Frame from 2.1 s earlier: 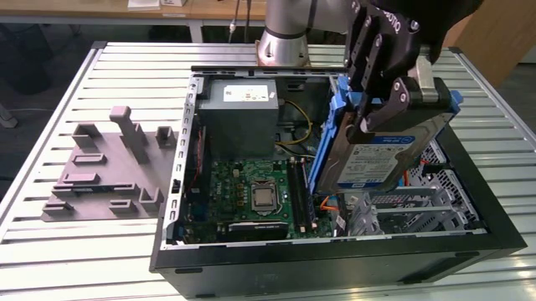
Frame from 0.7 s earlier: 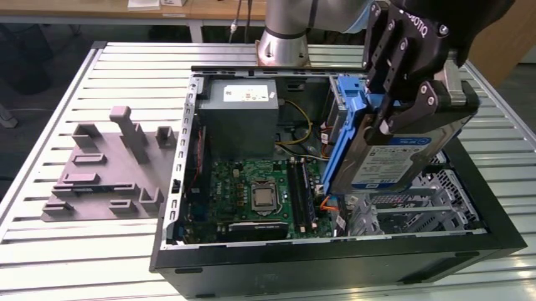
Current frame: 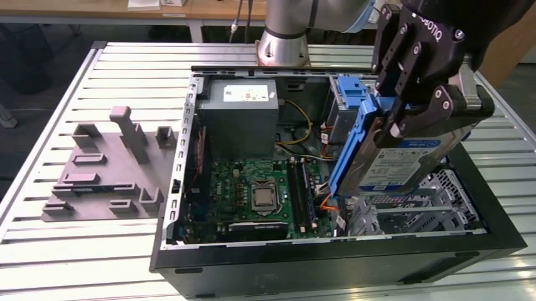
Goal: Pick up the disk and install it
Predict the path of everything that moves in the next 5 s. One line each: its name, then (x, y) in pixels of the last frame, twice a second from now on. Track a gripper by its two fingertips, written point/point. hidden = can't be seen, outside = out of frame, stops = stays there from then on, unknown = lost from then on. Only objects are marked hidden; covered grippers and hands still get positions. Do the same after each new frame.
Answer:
hard disk in blue caddy: (401, 147) (402, 148) (403, 149) (405, 149) (407, 149) (409, 150) (415, 150) (421, 151) (427, 152) (434, 153) (438, 153)
black robot gripper: (383, 143)/(379, 128) (383, 144)/(380, 129) (384, 145)/(381, 130) (386, 145)/(383, 130) (389, 145)/(385, 130) (391, 145)/(387, 130) (397, 146)/(394, 131) (405, 147)/(401, 132) (413, 148)/(408, 133) (420, 150)/(415, 135) (424, 150)/(419, 135)

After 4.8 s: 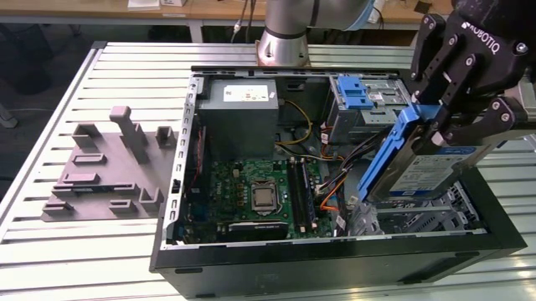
hard disk in blue caddy: (435, 153) (441, 153) (445, 154) (447, 155) (448, 156) (449, 156) (449, 157) (450, 158) (448, 160) (447, 161) (446, 163)
black robot gripper: (422, 150)/(417, 135) (427, 150)/(422, 135) (433, 151)/(428, 136) (435, 152)/(430, 137) (437, 153)/(432, 138) (437, 154)/(432, 139) (438, 155)/(433, 140) (438, 156)/(433, 141) (437, 158)/(432, 143) (436, 159)/(431, 144) (434, 162)/(429, 147)

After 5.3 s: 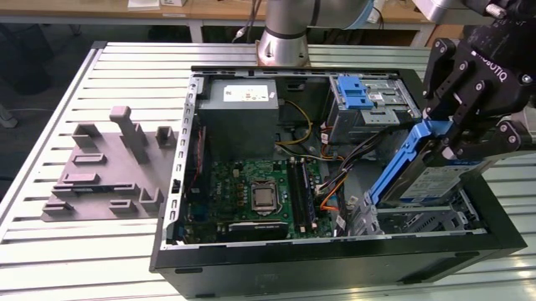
hard disk in blue caddy: (445, 165) (443, 167) (441, 170) (438, 172) (436, 175) (435, 176) (434, 177) (433, 179) (431, 181) stops
black robot gripper: (432, 163)/(427, 149) (430, 166)/(425, 151) (428, 168)/(423, 154) (425, 171)/(421, 157) (423, 173)/(419, 159) (421, 175)/(417, 161) (420, 176)/(416, 162) (419, 177)/(415, 164) (418, 179)/(414, 166) (417, 181)/(413, 167) (415, 183)/(411, 169)

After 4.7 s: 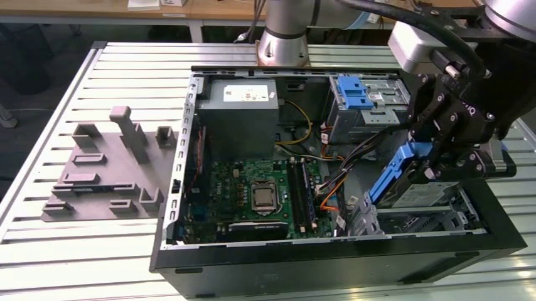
hard disk in blue caddy: (430, 182) (427, 185) (425, 187) (424, 189) (422, 191) (420, 193) (418, 195) (417, 197) (415, 199) (413, 200) (411, 202)
black robot gripper: (416, 181)/(412, 168) (414, 184)/(410, 171) (412, 187)/(408, 173) (410, 189)/(406, 175) (408, 191)/(404, 178) (406, 193)/(402, 180) (404, 195)/(400, 182) (402, 197)/(399, 184) (401, 199)/(397, 186) stops

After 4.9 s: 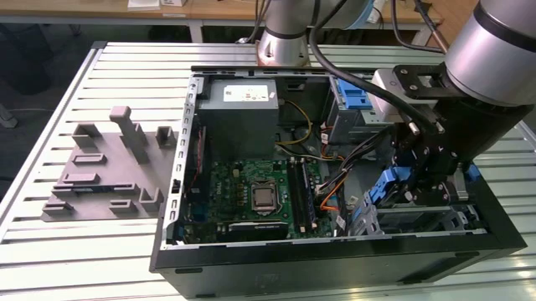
hard disk in blue caddy: (412, 201) (408, 205) (404, 209) (399, 213) (395, 217) stops
black robot gripper: (398, 201)/(394, 189) (399, 203)/(393, 186) (399, 204)/(391, 182) (400, 206)/(389, 179) (401, 207)/(388, 176) (398, 202)/(389, 181) (396, 196)/(391, 186) stops

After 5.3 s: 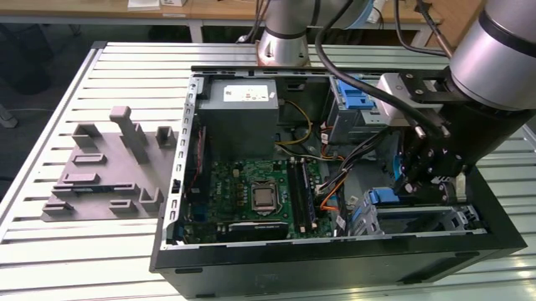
black robot gripper: (399, 193)/(396, 187) (407, 194)/(405, 188) (410, 194)/(408, 188) (411, 194)/(409, 188) (411, 194)/(409, 188) (412, 193)/(410, 187) (414, 191)/(411, 185) (415, 189)/(413, 183) (418, 187)/(416, 181) (421, 185)/(419, 179) (425, 183)/(422, 177)

